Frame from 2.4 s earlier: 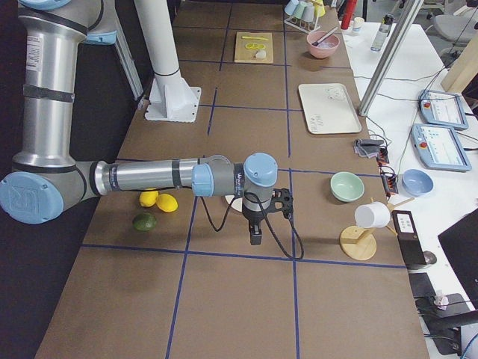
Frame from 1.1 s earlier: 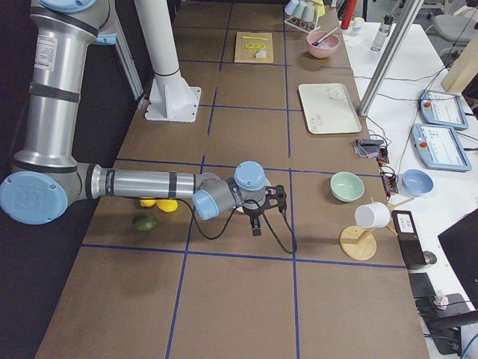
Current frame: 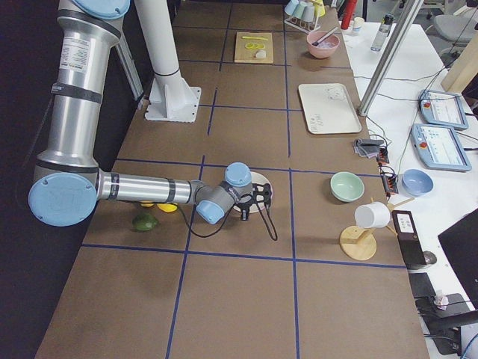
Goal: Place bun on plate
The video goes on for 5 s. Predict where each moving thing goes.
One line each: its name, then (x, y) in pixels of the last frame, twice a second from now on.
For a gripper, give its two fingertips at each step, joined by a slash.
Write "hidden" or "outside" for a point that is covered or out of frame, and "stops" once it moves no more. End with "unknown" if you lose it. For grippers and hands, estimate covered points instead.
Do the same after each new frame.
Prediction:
round cream plate: (249, 192) (252, 181) (264, 150) (265, 122) (263, 105) (260, 102) stops
robot's right gripper: (247, 207)/(247, 217) (251, 200)/(251, 201) (266, 168)/(266, 169) (268, 134)/(268, 135) (262, 115)/(262, 116) (258, 114)/(257, 116) (267, 111)/(264, 123) (284, 137)/(284, 153) (290, 180)/(292, 200) (267, 219)/(272, 243) (259, 228)/(263, 253)

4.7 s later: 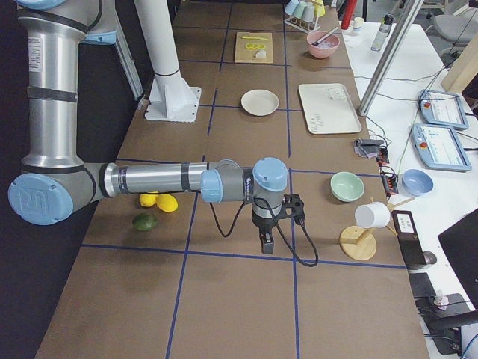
small white bun: (261, 54) (261, 54) (261, 54) (261, 54) (261, 54) (261, 54) (263, 57) (267, 60) (263, 74) (258, 90) (255, 101)
robot's left gripper: outside outside (275, 14)/(271, 19) (268, 37)/(266, 44) (262, 49)/(259, 56) (260, 53)/(258, 59) (260, 56)/(260, 58) (266, 61)/(266, 62) (259, 86)/(260, 87) (254, 103)/(254, 106) (255, 95)/(257, 104)

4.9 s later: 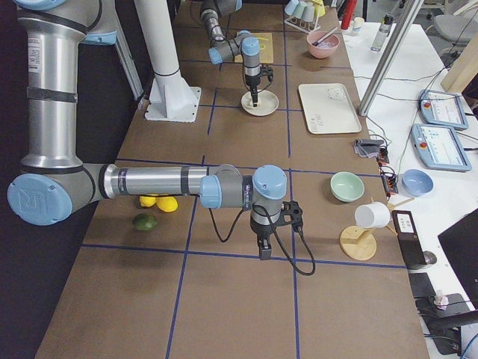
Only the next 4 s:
robot's left gripper: (254, 100)/(255, 107) (260, 75)/(260, 84) (271, 40)/(265, 47) (274, 10)/(269, 16) outside/(266, 4) outside stops

